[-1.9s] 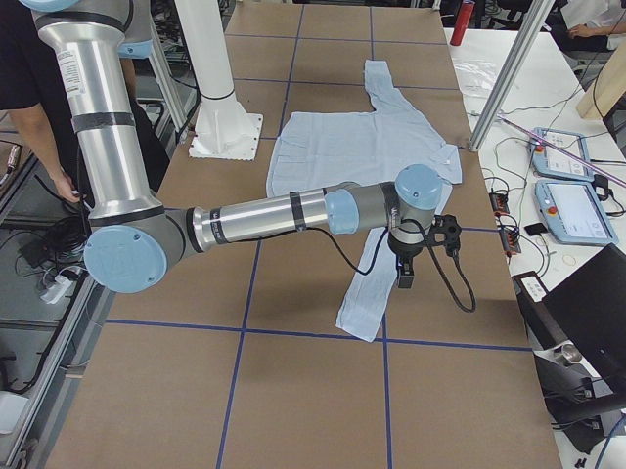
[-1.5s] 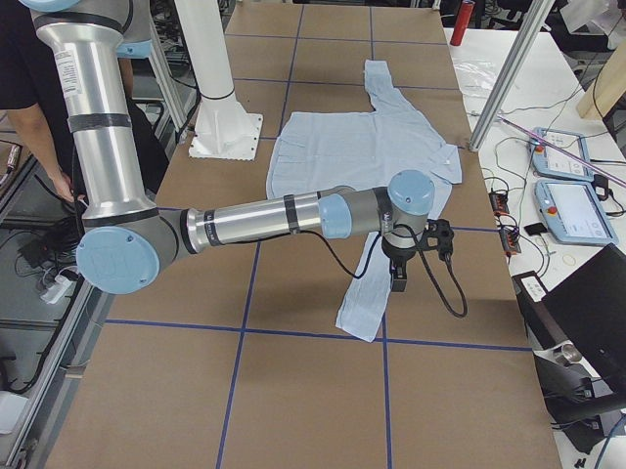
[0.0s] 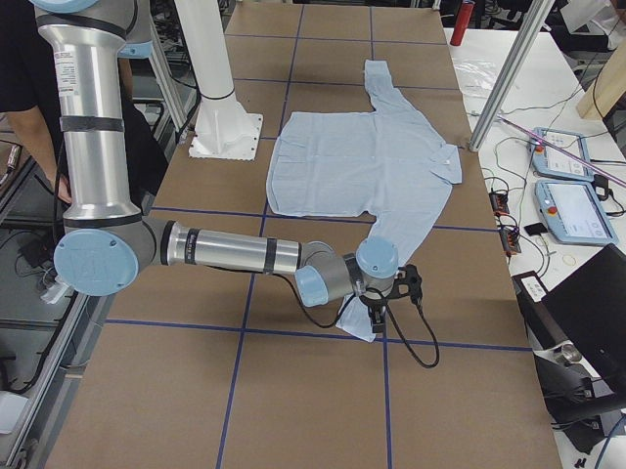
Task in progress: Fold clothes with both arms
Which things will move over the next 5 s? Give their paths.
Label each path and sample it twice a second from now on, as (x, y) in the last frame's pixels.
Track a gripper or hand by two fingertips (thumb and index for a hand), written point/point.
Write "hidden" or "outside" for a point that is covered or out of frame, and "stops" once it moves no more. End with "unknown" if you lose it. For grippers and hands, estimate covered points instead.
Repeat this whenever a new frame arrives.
light blue long-sleeved shirt: (372, 175) (372, 175) (372, 175) (372, 175) (372, 175) (372, 175) (372, 173) (371, 170) (370, 166) (369, 163) (368, 161)
robot's right gripper: (371, 291)/(376, 323) (371, 316)/(374, 348) (365, 322)/(368, 350) (369, 319)/(372, 347) (370, 321)/(374, 346) (370, 331)/(372, 338) (376, 318)/(376, 318) (380, 269)/(380, 269) (384, 193)/(384, 193) (388, 135)/(388, 135) (391, 116)/(391, 117)

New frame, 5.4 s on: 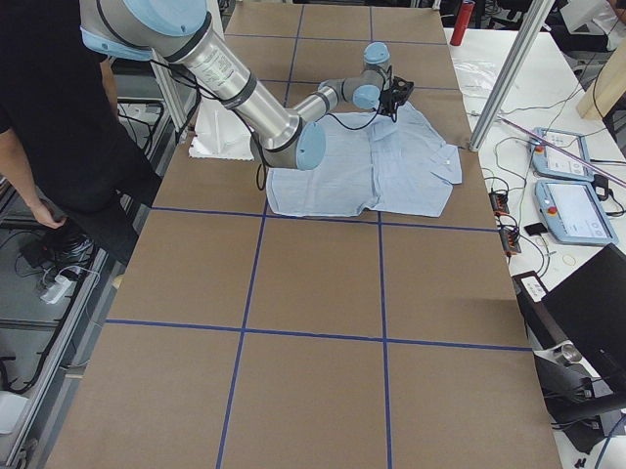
human hand on the right: (62, 218)/(60, 227) (66, 195)/(65, 204) (71, 173)/(71, 181) (75, 152)/(76, 160) outside outside outside outside outside outside outside
robot's left gripper: outside outside (370, 16)/(367, 22) (373, 34)/(371, 40) (373, 44)/(371, 51) (371, 54)/(371, 61) (369, 59)/(368, 66) stops
robot's right gripper: (392, 114)/(391, 116) (395, 101)/(386, 116) (393, 105)/(382, 123) (392, 122)/(381, 141) (391, 134)/(380, 154) (390, 138)/(379, 158) stops

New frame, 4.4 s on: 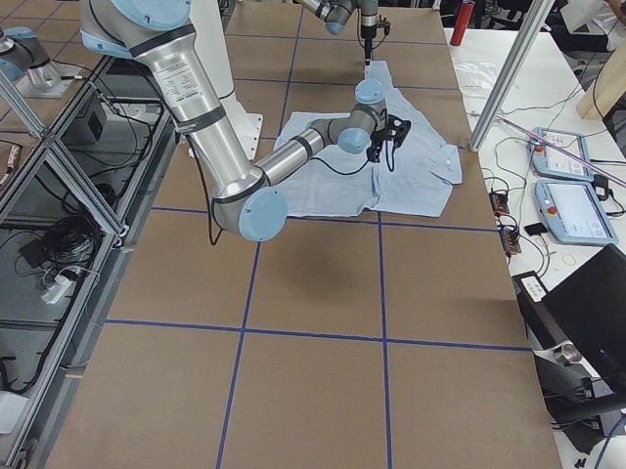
robot's left gripper: (367, 60)/(367, 66) (368, 61)/(368, 65) (369, 63)/(369, 63) (376, 61)/(376, 61) (384, 71)/(384, 71) (384, 97)/(384, 98) (381, 124)/(381, 124) (377, 133)/(378, 133) (374, 137)/(375, 137) (369, 128)/(375, 130) (358, 101)/(362, 102)
robot's right gripper: (389, 141)/(378, 161) (388, 141)/(377, 161) (388, 141)/(377, 161) (388, 144)/(377, 164) (388, 160)/(379, 181) (389, 171)/(381, 193) (389, 178)/(381, 199) (389, 183)/(381, 205) (389, 184)/(381, 206) (387, 182)/(378, 203) (359, 175)/(347, 196)

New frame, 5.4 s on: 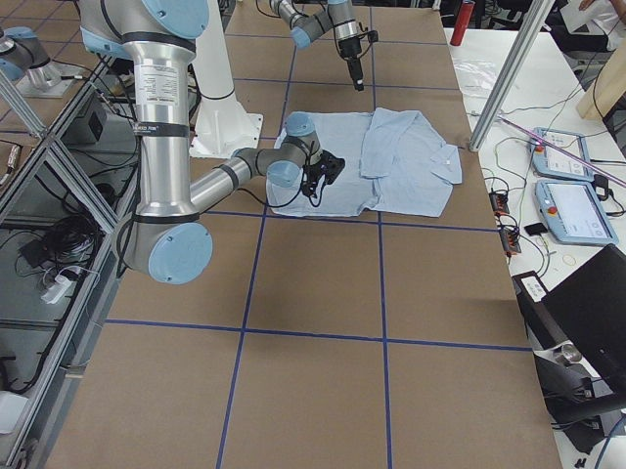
human hand on the right: outside outside outside outside outside outside (109, 185)/(121, 189) (75, 244)/(82, 249) (54, 283)/(51, 292) outside outside
human hand on the left: outside outside outside outside outside outside (54, 126)/(49, 132) (28, 152)/(22, 158) outside outside outside
robot's left gripper: (358, 91)/(361, 92) (360, 89)/(363, 90) (361, 88)/(364, 90) (361, 88)/(364, 89) (361, 88)/(364, 89) (361, 88)/(364, 89) (361, 88)/(364, 89) (360, 88)/(364, 90) (342, 92)/(346, 95) (311, 106)/(315, 112) (298, 109)/(301, 116)
robot's right gripper: (332, 177)/(318, 196) (306, 190)/(290, 207) (295, 196)/(279, 211) (292, 199)/(276, 214) (289, 203)/(276, 215) (286, 205)/(275, 214) (282, 208)/(278, 213) (280, 207)/(280, 207) (280, 204)/(280, 204) stops

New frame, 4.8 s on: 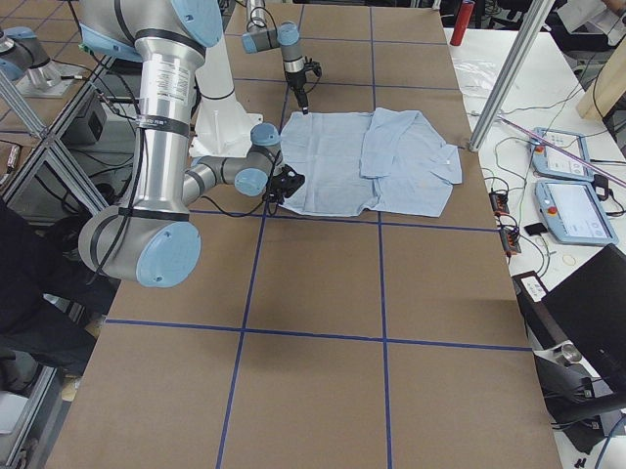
light blue long-sleeved shirt: (365, 163) (365, 163) (365, 163) (365, 163) (364, 162) (363, 159) (359, 154) (367, 155) (377, 156) (386, 158) (393, 158)
robot's left gripper: (302, 108)/(306, 115) (293, 112)/(296, 118) (293, 114)/(295, 118) (295, 114)/(297, 117) (296, 115)/(296, 115) (293, 103)/(293, 103) (288, 82)/(288, 82) (298, 74)/(298, 74) (328, 72)/(328, 72) (359, 81)/(359, 81) (383, 89)/(383, 89)
robot's right gripper: (282, 203)/(282, 203) (282, 203)/(282, 203) (282, 203)/(282, 203) (282, 202)/(282, 202) (283, 202)/(282, 202) (281, 193)/(281, 193) (277, 176)/(277, 176) (291, 166)/(290, 166) (323, 165)/(322, 166) (359, 162)/(359, 162) (388, 175)/(388, 175)

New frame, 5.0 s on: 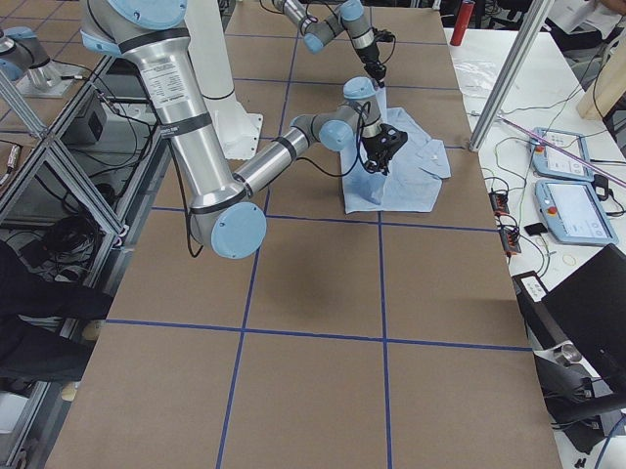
robot's left gripper: (382, 88)/(382, 88) (396, 101)/(396, 101) (402, 106)/(402, 106) (403, 107)/(403, 107) (404, 107)/(404, 107) (408, 102)/(408, 102) (412, 97)/(412, 97) stops
robot's right gripper: (386, 174)/(386, 174) (409, 184)/(409, 184) (422, 192)/(422, 192) (424, 195)/(424, 196) (424, 196)/(421, 198) (425, 191)/(417, 199) (399, 192)/(389, 203) (374, 191)/(364, 202) (368, 194)/(357, 205) stops

